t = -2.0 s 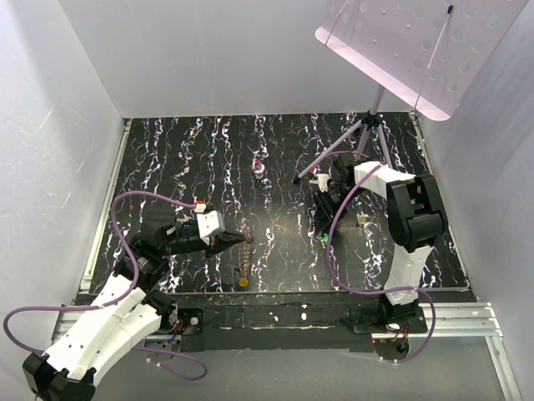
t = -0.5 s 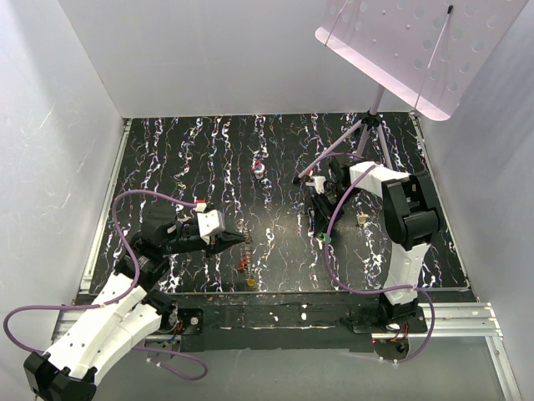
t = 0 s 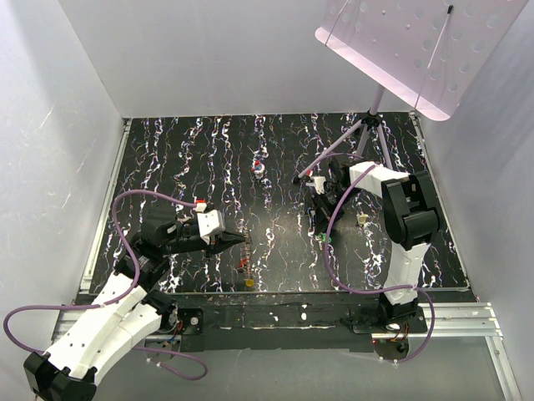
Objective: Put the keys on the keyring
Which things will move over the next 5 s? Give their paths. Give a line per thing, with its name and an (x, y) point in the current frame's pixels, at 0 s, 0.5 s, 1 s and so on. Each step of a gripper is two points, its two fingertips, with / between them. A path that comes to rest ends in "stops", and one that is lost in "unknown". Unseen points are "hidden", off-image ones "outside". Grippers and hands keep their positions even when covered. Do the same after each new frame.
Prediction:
large keyring with small rings and keys: (246, 251) (246, 251) (249, 247) (255, 241) (260, 235) (262, 231) (261, 228) (256, 229) stops
green-capped key: (323, 239) (321, 236) hidden hidden (270, 219) (270, 219) (268, 220) (268, 221) (266, 219) stops
robot's left gripper: (245, 237)/(246, 239) (245, 237)/(246, 239) (249, 233)/(249, 235) (260, 212)/(260, 214) (259, 216)/(259, 218) (259, 219)/(260, 221) (258, 214)/(258, 216) stops
robot's right gripper: (316, 233)/(316, 233) (315, 229)/(315, 229) (312, 214)/(312, 214) (310, 209)/(310, 209) (281, 214)/(281, 214) (271, 217)/(271, 217) (267, 216)/(267, 216) (269, 215)/(269, 215) (266, 212)/(266, 212) stops

